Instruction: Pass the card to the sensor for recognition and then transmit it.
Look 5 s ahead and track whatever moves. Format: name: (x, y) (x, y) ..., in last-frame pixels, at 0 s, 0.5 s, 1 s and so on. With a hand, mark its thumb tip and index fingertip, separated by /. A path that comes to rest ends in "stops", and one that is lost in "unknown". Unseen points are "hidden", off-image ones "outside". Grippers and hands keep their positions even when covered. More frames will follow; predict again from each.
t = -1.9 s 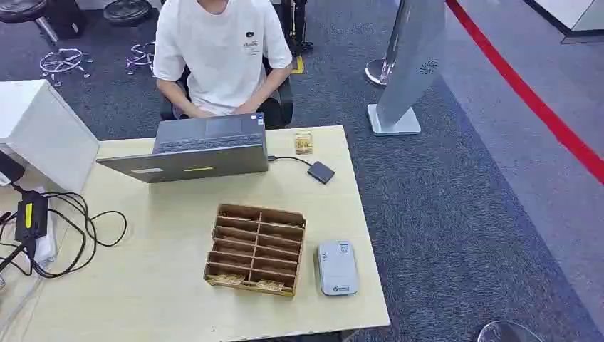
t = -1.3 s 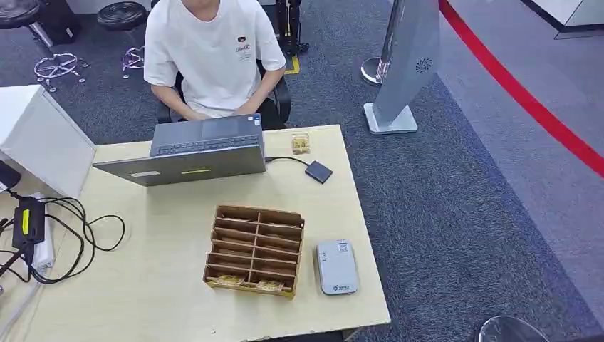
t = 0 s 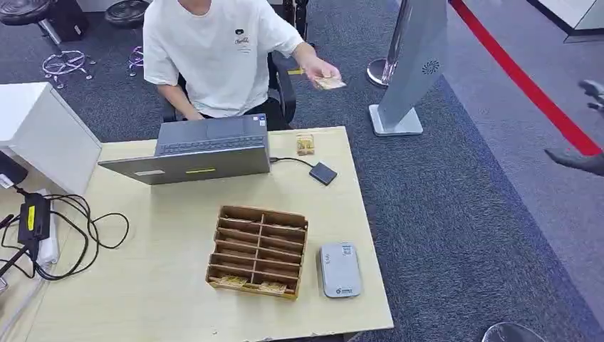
gold printed card: (329, 83) (377, 126) (333, 141) (340, 143) (347, 146) (372, 186) (386, 254) (350, 271) (319, 267) (318, 279) (324, 290)
robot hand: (545, 151)/(579, 84) (379, 134)/(376, 73) (340, 144)/(332, 85) (343, 146)/(338, 104) (346, 148)/(344, 122) (368, 188)/(370, 173) (383, 255)/(382, 245) (347, 272)/(343, 262) (316, 269)/(311, 258) (314, 280)/(309, 270) (321, 292)/(317, 280)
human hand on the left: (206, 120)/(203, 128) (206, 123)/(201, 130) (206, 123)/(201, 130) (207, 121)/(203, 129) (208, 120)/(205, 127) (213, 118)/(210, 125) stops
human hand on the right: (328, 76)/(340, 80) (377, 120)/(383, 119) (333, 133)/(344, 131) (305, 119)/(313, 120) (277, 104)/(281, 110) (256, 97)/(258, 105) (250, 90)/(252, 99) (247, 90)/(253, 97) (247, 90)/(256, 97) (251, 91)/(258, 97) (259, 85)/(258, 92)

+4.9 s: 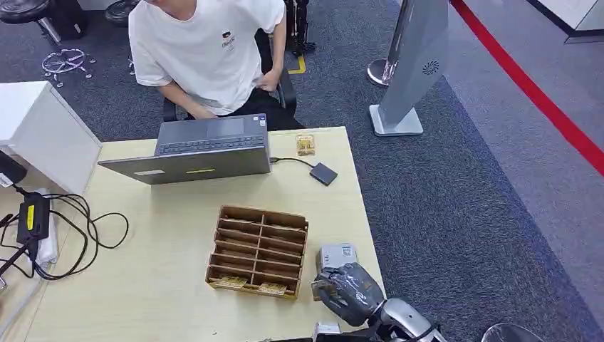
gold printed card: (324, 290) (327, 292) (343, 222) (315, 163) (288, 104) hidden (304, 144) stops
robot hand: (320, 291)/(316, 280) (323, 294)/(319, 282) (340, 223)/(337, 211) (316, 167)/(312, 152) (293, 110)/(287, 94) (283, 136)/(270, 85) (320, 211)/(322, 151) (339, 262)/(352, 202) (352, 305)/(373, 246) (323, 319)/(335, 257) (295, 333)/(298, 269)
human hand on the left: (218, 117)/(214, 124) (218, 115)/(215, 122) (207, 117)/(203, 124) (204, 118)/(199, 125) (201, 120)/(196, 126) (203, 119)/(198, 127) (206, 118)/(201, 124) (210, 113)/(203, 121) (215, 109)/(204, 118) (205, 111)/(197, 120) (195, 113)/(190, 121)
human hand on the right: (261, 82)/(261, 89) (251, 95)/(250, 104) (226, 100)/(223, 110) (248, 98)/(245, 107) (269, 95)/(266, 104) (282, 95)/(281, 106) (297, 127)/(307, 135) (296, 131)/(305, 137) (291, 127)/(296, 132) (288, 127)/(294, 133) (286, 128)/(292, 133)

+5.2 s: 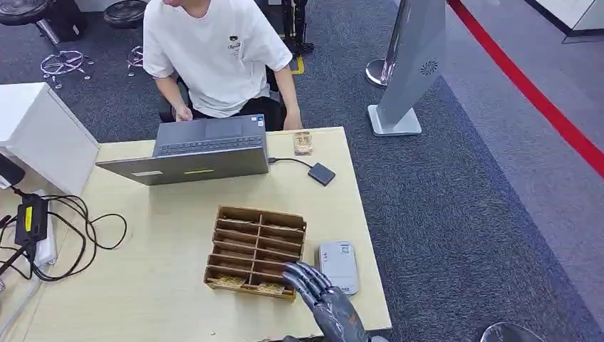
robot hand: (283, 339)/(283, 274) (275, 341)/(268, 283) (287, 319)/(282, 270) (290, 317)/(284, 268) (289, 321)/(282, 270) (287, 324)/(280, 274) (285, 320)/(277, 271) (284, 303)/(278, 261) (289, 293)/(284, 283) (291, 295)/(286, 285) (311, 297)/(302, 292)

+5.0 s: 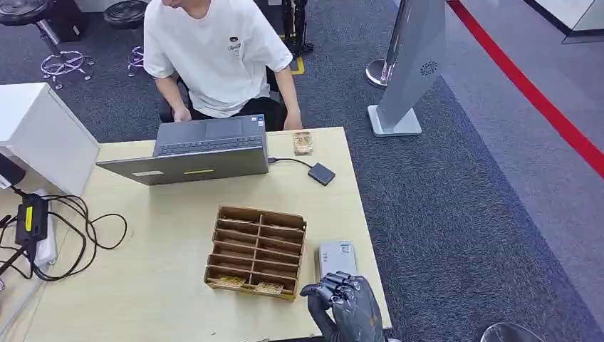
wooden card organizer: (257, 251) (257, 251) (257, 251) (257, 251) (257, 251) (257, 251) (257, 251) (257, 251) (257, 256) (257, 261) (257, 265)
robot hand: (311, 297)/(302, 292) (299, 296)/(291, 276) (287, 295)/(281, 260) (276, 294)/(270, 244) (267, 290)/(263, 238) (268, 298)/(262, 246) (268, 306)/(261, 254) (269, 315)/(261, 262) (271, 306)/(263, 269) (273, 298)/(266, 277) (276, 290)/(269, 284)
human hand on the right: (284, 128)/(291, 133) (285, 128)/(291, 133) (285, 128)/(292, 133) (286, 128)/(293, 133) (289, 128)/(296, 133) (291, 127)/(299, 133) stops

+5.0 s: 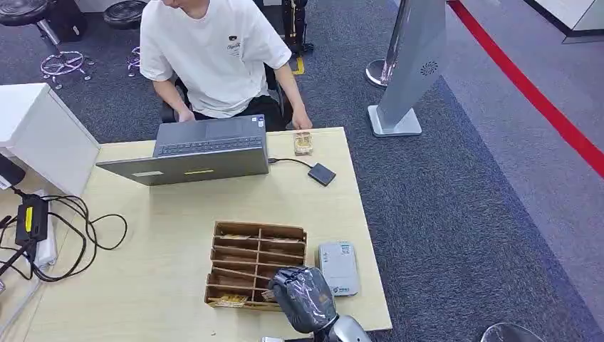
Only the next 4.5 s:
gold printed card: (274, 295) (277, 296) (278, 293) (277, 282) (277, 266) (262, 167) hidden hidden hidden (305, 136)
robot hand: (276, 290)/(269, 284) (276, 289)/(268, 284) (275, 281)/(268, 277) (275, 265)/(267, 260) (277, 248)/(270, 243) (259, 145)/(252, 135) (236, 87)/(229, 72) (220, 120)/(209, 88) (204, 152)/(188, 105) (188, 185)/(167, 121)
human hand on the right: (295, 127)/(303, 131) (295, 127)/(303, 131) (295, 127)/(303, 131) (294, 127)/(302, 131) (294, 127)/(302, 131) (269, 91)/(263, 102) (241, 107)/(226, 115) (258, 113)/(253, 123) (275, 119)/(279, 130) (293, 126)/(306, 137)

